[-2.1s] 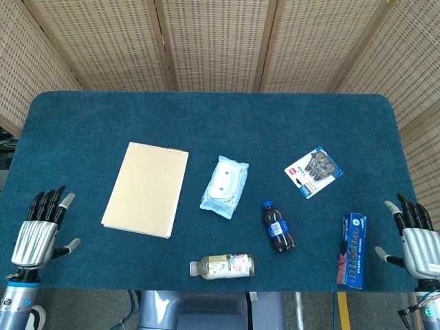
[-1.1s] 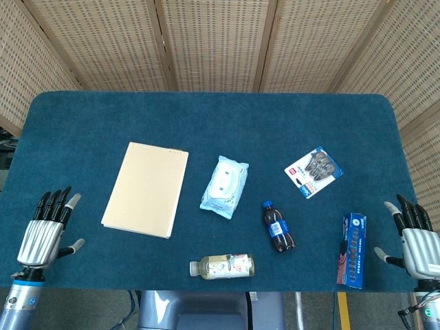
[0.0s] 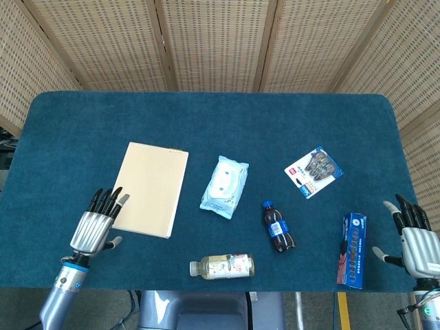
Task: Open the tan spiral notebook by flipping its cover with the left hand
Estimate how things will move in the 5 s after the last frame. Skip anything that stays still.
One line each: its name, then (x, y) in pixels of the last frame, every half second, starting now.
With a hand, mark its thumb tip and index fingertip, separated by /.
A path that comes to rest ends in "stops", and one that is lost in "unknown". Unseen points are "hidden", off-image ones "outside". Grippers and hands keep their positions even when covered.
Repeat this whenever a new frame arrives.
tan spiral notebook: (146, 190) (146, 190) (146, 190) (146, 190) (147, 190) (149, 186) (151, 180) (152, 177) stops
left robot hand: (121, 238)/(128, 195) (131, 239)/(142, 199) (131, 234)/(142, 196) (133, 232)/(142, 195) (133, 231)/(142, 194) (135, 225)/(144, 192) (137, 217)/(147, 189) (139, 210)/(149, 185) (140, 206)/(151, 182) (140, 204)/(151, 179) (138, 200)/(147, 174)

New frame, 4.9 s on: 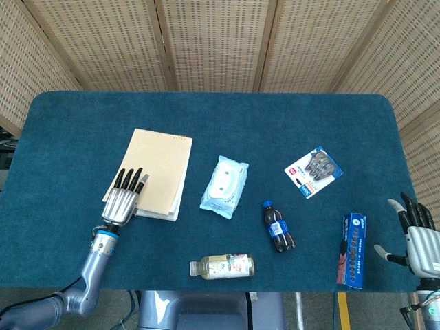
tan spiral notebook: (151, 175) (150, 175) (150, 173) (149, 171) (148, 173) (146, 177) (143, 182) (142, 186) (142, 193) (139, 202) (136, 210)
left robot hand: (138, 201)/(148, 175) (136, 197)/(145, 170) (136, 192)/(143, 166) (136, 188)/(142, 168) (136, 182)/(140, 171) (134, 186)/(137, 177) (131, 191)/(134, 183) (131, 195)/(134, 188) (133, 202)/(136, 195) (130, 211)/(133, 204) (125, 219)/(129, 213)

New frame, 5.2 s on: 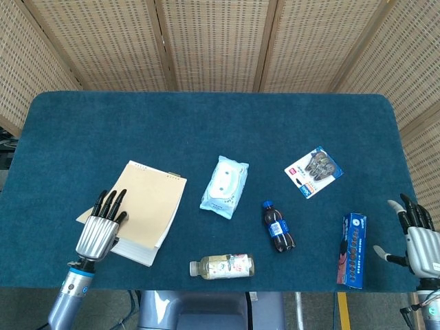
tan spiral notebook: (135, 213) (132, 222) (128, 230) (124, 236) (121, 241) (120, 245) (120, 244) (127, 234) (129, 229) (131, 225) (131, 218)
left robot hand: (123, 222)/(126, 216) (119, 233)/(123, 227) (114, 243)/(119, 237) (109, 250)/(114, 245) (106, 256)/(111, 251) (105, 260)/(111, 255) (108, 241)/(114, 236) (121, 207)/(126, 202) (127, 188)/(131, 182) (131, 173)/(135, 166) (131, 155)/(135, 149)

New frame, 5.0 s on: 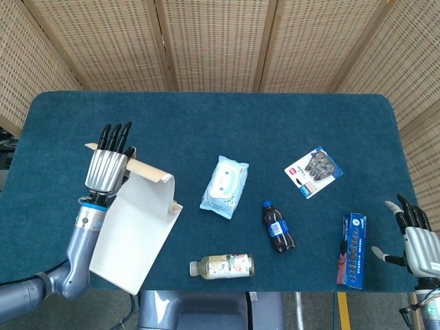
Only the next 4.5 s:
tan spiral notebook: (131, 218) (132, 208) (134, 201) (137, 192) (138, 193) (140, 192) (143, 188) stops
left robot hand: (131, 155)/(135, 149) (133, 137)/(137, 130) (139, 127)/(142, 120) (141, 118)/(144, 111) (143, 119)/(147, 111) (141, 121)/(144, 109) (136, 125)/(139, 107) (133, 133)/(136, 111) (122, 161)/(123, 126) (110, 197)/(110, 155)

